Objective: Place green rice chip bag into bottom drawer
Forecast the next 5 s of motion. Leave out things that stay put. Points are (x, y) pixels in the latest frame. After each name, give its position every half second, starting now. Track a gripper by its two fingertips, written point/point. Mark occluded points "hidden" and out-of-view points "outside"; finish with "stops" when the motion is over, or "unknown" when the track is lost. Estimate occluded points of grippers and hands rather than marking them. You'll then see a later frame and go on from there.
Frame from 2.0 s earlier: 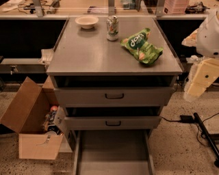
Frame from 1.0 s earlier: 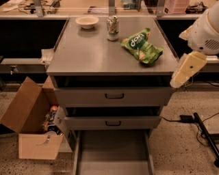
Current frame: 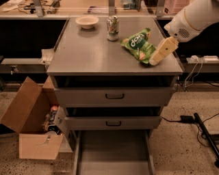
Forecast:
green rice chip bag: (142, 47) (142, 47) (142, 47) (142, 47) (140, 48) (133, 49) (127, 48) (126, 50) (126, 51) (129, 69) (131, 89)
robot gripper: (152, 63)/(151, 57) (146, 59)/(145, 53) (141, 57)/(140, 50) (135, 56)/(136, 49) (134, 54)/(136, 50) (130, 54)/(132, 51) (127, 53)/(129, 49) (129, 55)/(131, 49) (130, 56)/(133, 49) (133, 74)/(135, 67) (136, 94)/(137, 87)

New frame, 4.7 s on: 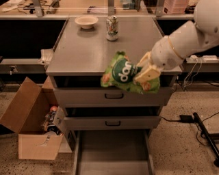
green rice chip bag: (130, 75) (132, 96) (133, 104) (133, 113) (130, 125) (128, 135) (128, 137) (128, 140) (129, 143) (130, 145) (129, 149)
robot gripper: (134, 80)/(136, 73) (137, 101)/(137, 94) (138, 108)/(138, 101) (137, 118)/(138, 111) (134, 130)/(135, 124) (132, 140)/(132, 134) (131, 142)/(132, 136) (131, 144)/(132, 139) (132, 147)/(132, 142) (133, 149)/(133, 145) (131, 152)/(132, 148)

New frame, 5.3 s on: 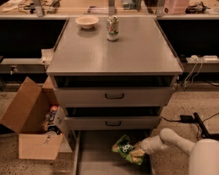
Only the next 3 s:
green rice chip bag: (128, 150) (126, 152) (124, 154) (124, 155) (124, 156) (124, 157) (125, 160)
robot gripper: (130, 154)/(131, 149) (128, 155)/(129, 151) (126, 157)/(128, 152) (126, 158)/(127, 154) (126, 159)/(127, 154) (126, 160)/(128, 152) (126, 163)/(129, 146)

